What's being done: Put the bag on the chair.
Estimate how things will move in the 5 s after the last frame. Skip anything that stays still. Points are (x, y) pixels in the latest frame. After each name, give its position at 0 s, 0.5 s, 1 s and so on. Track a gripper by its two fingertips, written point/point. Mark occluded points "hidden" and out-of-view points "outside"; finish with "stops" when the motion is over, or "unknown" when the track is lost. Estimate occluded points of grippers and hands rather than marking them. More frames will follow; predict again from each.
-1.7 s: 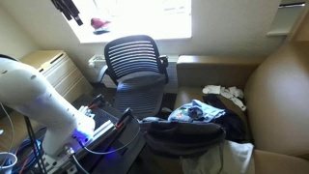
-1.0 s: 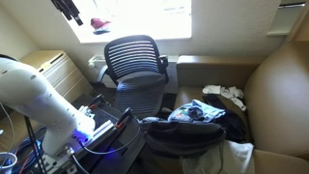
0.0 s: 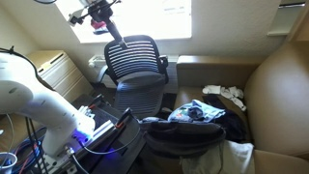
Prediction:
gripper: (126, 47)/(122, 41) (141, 53)/(140, 48) (151, 68)/(152, 62) (157, 95)/(165, 88) (157, 99)/(163, 91) (159, 132)/(160, 118) (153, 132)/(151, 116) (158, 127)/(156, 111) (163, 126)/(166, 109) (165, 131)/(169, 114) (167, 133)/(172, 117)

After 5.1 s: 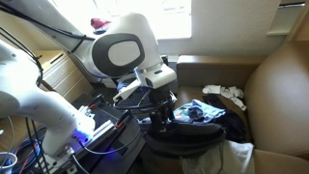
black backpack: (183, 138) (183, 139) (180, 124) (177, 102) (166, 51) (149, 29) (111, 27) (107, 42) (111, 54) (115, 61) (120, 60)
light blue shirt: (196, 113) (196, 113) (195, 112) (194, 111) (189, 105) stops
gripper: (168, 133)/(172, 119) (170, 131)/(172, 124) (171, 123)/(171, 121) (166, 76)/(167, 75) (156, 16)/(156, 14) outside outside (86, 1)/(86, 0) (97, 44)/(97, 44) (95, 36)/(94, 35) (105, 37)/(105, 36)

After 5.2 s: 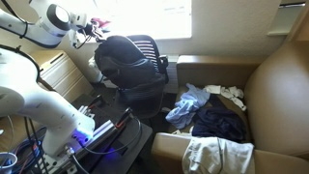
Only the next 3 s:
black backpack: (125, 63) (121, 60) (119, 59) (117, 55) (118, 55) (130, 78) (139, 95)
gripper: (108, 40)/(107, 40) (106, 37)/(105, 36) (101, 35)/(101, 34) (101, 31)/(100, 30) (100, 20)/(99, 19) (99, 22)/(98, 17) (99, 21)/(98, 17)

